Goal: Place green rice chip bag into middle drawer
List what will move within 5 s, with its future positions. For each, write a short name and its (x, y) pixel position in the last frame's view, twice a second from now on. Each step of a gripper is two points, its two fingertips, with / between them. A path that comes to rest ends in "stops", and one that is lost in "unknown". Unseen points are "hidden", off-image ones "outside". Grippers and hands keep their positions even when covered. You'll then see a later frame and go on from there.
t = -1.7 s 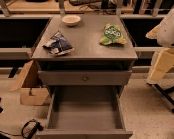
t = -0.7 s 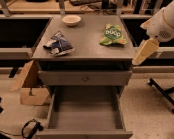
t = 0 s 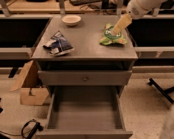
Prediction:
green rice chip bag: (113, 35) (113, 35) (113, 35) (113, 35) (112, 35) (111, 34) (111, 34) (112, 33) (120, 24) (129, 18) (138, 27)
robot gripper: (113, 33)/(120, 17) (109, 35)/(116, 20) (105, 36)/(112, 23) (102, 39)/(108, 27) (100, 40)/(105, 31) (99, 40)/(102, 35) (99, 39)/(101, 37) (102, 38)/(103, 36) (110, 29)/(111, 27) (119, 22)/(120, 20) (128, 31)/(129, 29)

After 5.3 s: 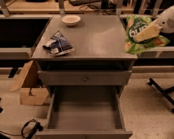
green rice chip bag: (144, 35) (145, 38) (143, 43) (133, 64) (122, 87) (111, 105) (103, 112) (96, 108) (93, 107) stops
robot gripper: (135, 40)/(135, 37) (136, 42)/(137, 39) (135, 47)/(135, 44) (127, 70)/(128, 63) (118, 93)/(118, 84) (108, 111)/(108, 102) (100, 117)/(100, 111) (94, 112)/(93, 108) (90, 110)/(90, 107) (89, 110)/(89, 107) (89, 110)/(89, 106)

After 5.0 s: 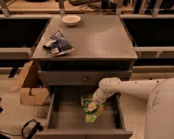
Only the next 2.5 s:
robot gripper: (89, 110)/(89, 106) (89, 110)/(89, 105) (88, 113)/(89, 103) (89, 118)/(90, 102) (93, 122)/(95, 102) (97, 124)/(98, 102)

